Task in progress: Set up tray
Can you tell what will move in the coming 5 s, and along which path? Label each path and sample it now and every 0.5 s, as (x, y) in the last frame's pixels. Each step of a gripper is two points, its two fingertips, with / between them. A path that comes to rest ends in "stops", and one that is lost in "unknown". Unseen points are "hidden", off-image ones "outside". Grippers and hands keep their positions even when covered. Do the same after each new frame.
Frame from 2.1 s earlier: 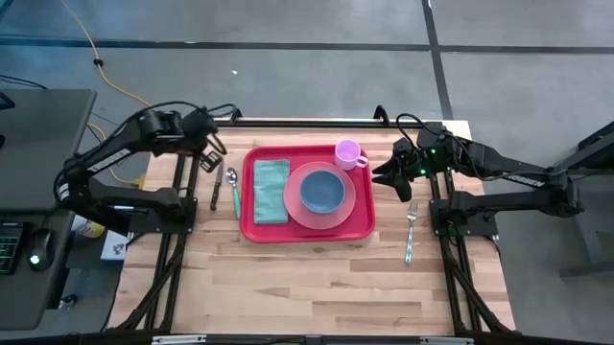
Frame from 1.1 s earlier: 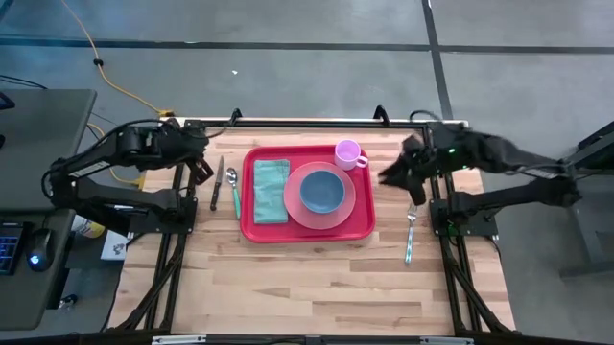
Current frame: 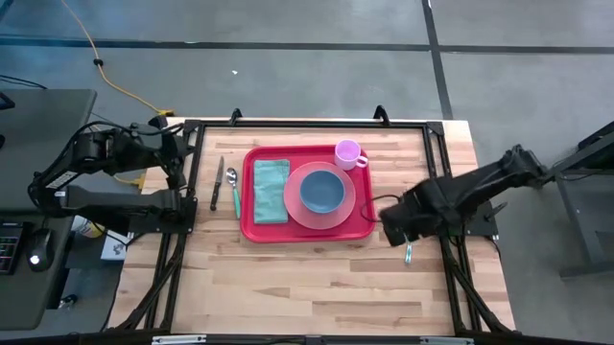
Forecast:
fork with teal handle: (411, 232) (411, 232) (411, 232) (411, 232) (411, 232) (411, 232) (411, 232) (410, 232) (408, 231) (402, 225) (390, 205)
robot's right gripper: (416, 237)/(421, 235) (412, 242)/(424, 240) (400, 253)/(417, 252) (397, 247)/(413, 248) (399, 247)/(416, 248) (396, 248)/(412, 250) (396, 247)/(411, 248) (401, 248)/(408, 248) (403, 248)/(404, 248) (397, 245)/(397, 245) (394, 238)/(395, 238)

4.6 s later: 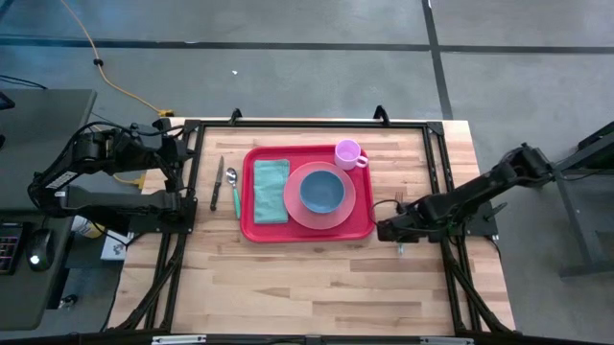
fork with teal handle: (400, 223) (388, 201) (376, 178) (347, 159) (301, 148) (269, 148) (254, 162) (246, 166) (246, 158) (251, 146) (252, 140)
robot's left gripper: (196, 153)/(196, 155) (196, 152)/(197, 155) (196, 152)/(197, 155) (197, 154)/(197, 157) (206, 153)/(206, 156) (209, 148)/(210, 151) (210, 147)/(210, 150) (210, 144)/(211, 147) (224, 148)/(224, 150) (218, 140)/(218, 142) (227, 132)/(231, 145)
robot's right gripper: (396, 242)/(397, 242) (392, 235)/(393, 235) (374, 206)/(375, 206) (348, 181)/(349, 181) (303, 169)/(303, 169) (273, 167)/(273, 166) (257, 182)/(257, 182) (255, 186)/(256, 186) (251, 184)/(251, 184) (259, 155)/(259, 155) (258, 156)/(259, 156)

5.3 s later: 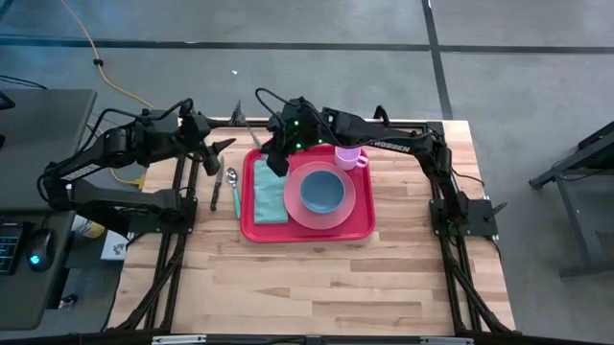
fork with teal handle: (253, 134) (271, 101) (263, 104) (262, 103) (263, 105) (262, 106) (261, 107) (261, 108) (259, 113) (257, 114) (248, 114)
robot's left gripper: (225, 123)/(233, 140) (223, 118)/(232, 132) (247, 101)/(259, 113) (254, 98)/(267, 108) (260, 103)/(261, 103) (256, 100)/(260, 104) (245, 96)/(256, 107) (245, 96)/(257, 108) (254, 97)/(263, 107) (260, 103)/(261, 105) (246, 99)/(247, 101)
robot's right gripper: (260, 150)/(260, 150) (276, 112)/(276, 112) (270, 109)/(270, 109) (269, 108)/(269, 108) (268, 110)/(268, 110) (268, 111)/(268, 111) (269, 111)/(269, 111) (267, 111)/(267, 111) (263, 117)/(263, 117) (263, 117)/(263, 117) (253, 135)/(256, 128)

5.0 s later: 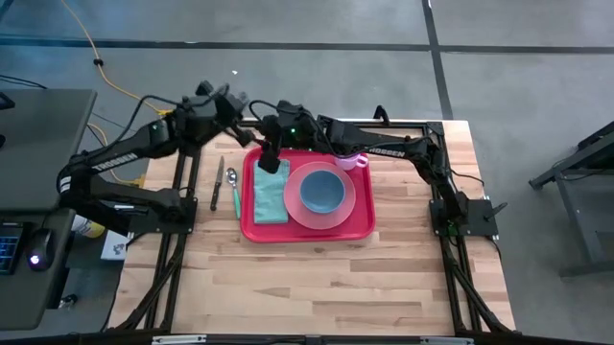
fork with teal handle: (248, 114) (239, 128) (248, 157) (257, 185) (260, 189) (262, 188) (265, 189) (268, 189) stops
robot's left gripper: (246, 99)/(247, 101) (244, 122)/(244, 124) (247, 168)/(247, 170) (261, 185)/(260, 186) (263, 191)/(263, 192) (266, 185)/(266, 186) (271, 186)/(271, 187) (273, 186)/(274, 188) (273, 183)/(274, 186) (272, 179)/(273, 185) (264, 173)/(268, 180)
robot's right gripper: (253, 135)/(256, 128) (289, 136)/(297, 121) (305, 146)/(312, 130) (334, 127)/(343, 110) (377, 112)/(389, 95) (389, 125)/(401, 107) (418, 113)/(431, 96) (413, 116)/(426, 99) stops

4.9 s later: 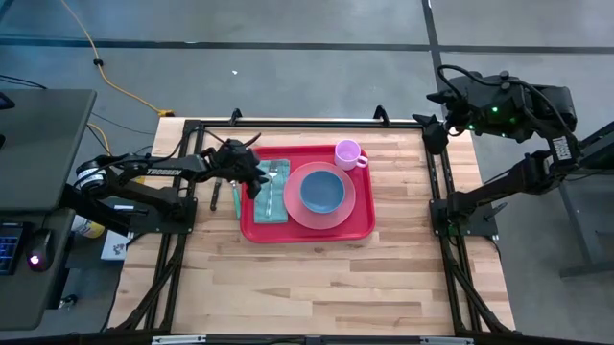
robot's left gripper: (266, 173)/(269, 180) (257, 160)/(262, 167) (212, 149)/(220, 156) (202, 167)/(211, 173) (193, 169)/(210, 179) (202, 176)/(217, 185) (205, 184)/(220, 191) (207, 189)/(222, 195) (211, 192)/(222, 196) (214, 194)/(217, 196) (214, 194)/(217, 195)

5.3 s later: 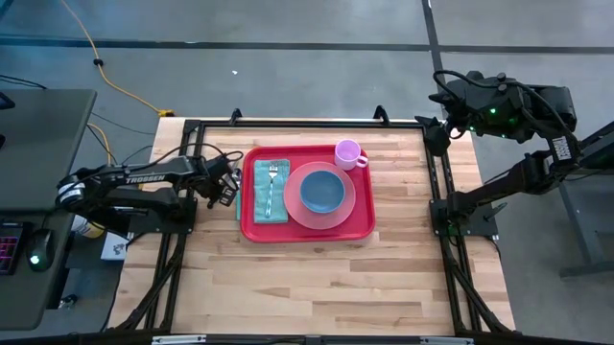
knife with black handle: (218, 182) (216, 180) (224, 171) (231, 153) (240, 151) (224, 138) (221, 152) (241, 156) (248, 159) (252, 167) (257, 174)
robot's left gripper: (214, 194)/(217, 195) (210, 191)/(213, 193) (218, 184)/(221, 185) (229, 167)/(232, 167) (239, 165)/(241, 166) (225, 157)/(226, 158) (212, 170)/(214, 171) (229, 167)/(232, 169) (227, 166)/(230, 169) (232, 172)/(236, 173) (252, 186)/(256, 186)
robot's right gripper: (415, 118)/(428, 100) (415, 119)/(427, 101) (415, 118)/(428, 100) (415, 118)/(428, 100) (416, 117)/(429, 99) (415, 119)/(428, 100) (416, 117)/(429, 99) (414, 120)/(426, 103) (412, 120)/(424, 103) (426, 125)/(434, 103) (465, 119)/(473, 95)

